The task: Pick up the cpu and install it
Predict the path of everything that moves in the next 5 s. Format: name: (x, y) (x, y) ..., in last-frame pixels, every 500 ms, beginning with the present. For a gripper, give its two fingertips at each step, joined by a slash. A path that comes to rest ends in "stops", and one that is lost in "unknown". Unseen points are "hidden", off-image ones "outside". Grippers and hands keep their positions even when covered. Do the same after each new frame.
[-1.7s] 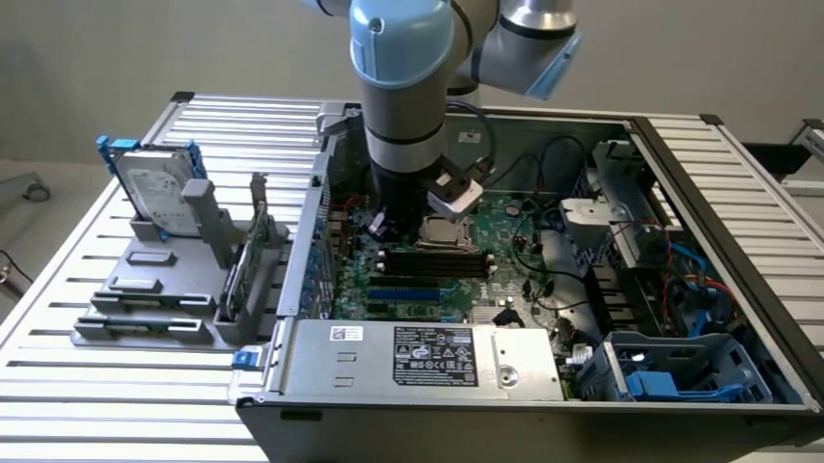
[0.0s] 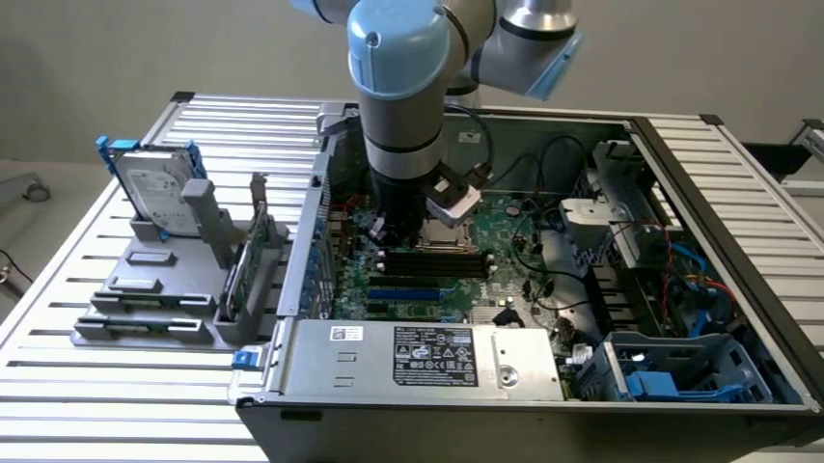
gripper: (410, 243)/(411, 242) (410, 243)/(411, 242) (410, 243)/(411, 242) (410, 242)/(411, 242) (411, 234)/(411, 233) (411, 224)/(412, 224) (412, 217)/(412, 216) (413, 220)/(413, 220) (415, 223)/(415, 222) stops

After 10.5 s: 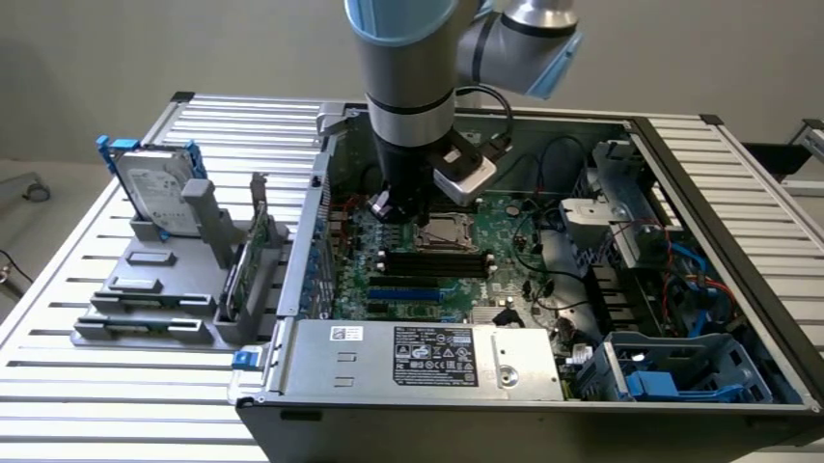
gripper: (420, 221)/(421, 221) (420, 226)/(421, 226) (420, 230)/(420, 230) (420, 232)/(420, 232) (419, 233)/(419, 233) (417, 234)/(418, 234) (416, 236)/(416, 236) stops

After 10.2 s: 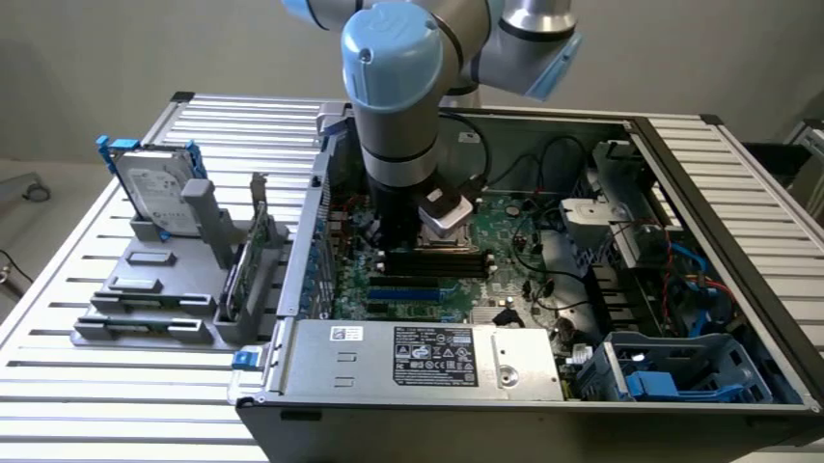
gripper: (409, 245)/(410, 244) (409, 240)/(410, 240) (408, 232)/(408, 231) (405, 225)/(405, 224) (403, 221)/(403, 221) (401, 216)/(401, 216) (399, 212)/(399, 212) (397, 209)/(397, 209) stops

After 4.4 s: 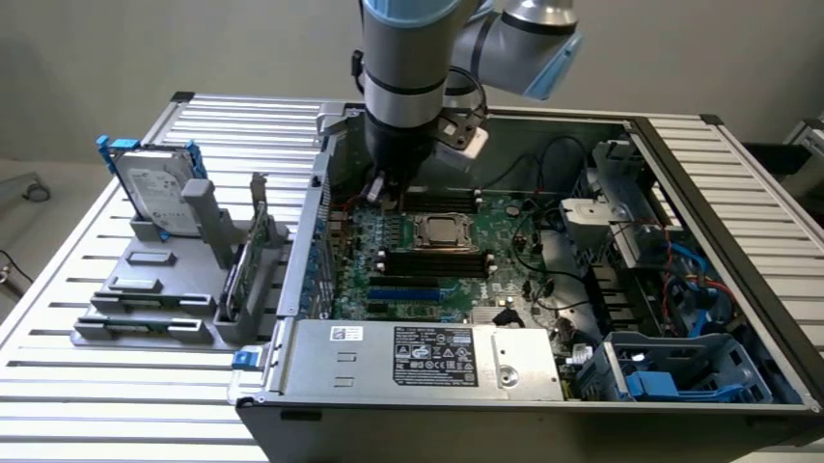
gripper: (394, 207)/(394, 207) (393, 207)/(393, 207) (393, 209)/(393, 209) (392, 214)/(392, 214) (392, 219)/(392, 219) (392, 222)/(392, 222) (392, 226)/(392, 225) stops

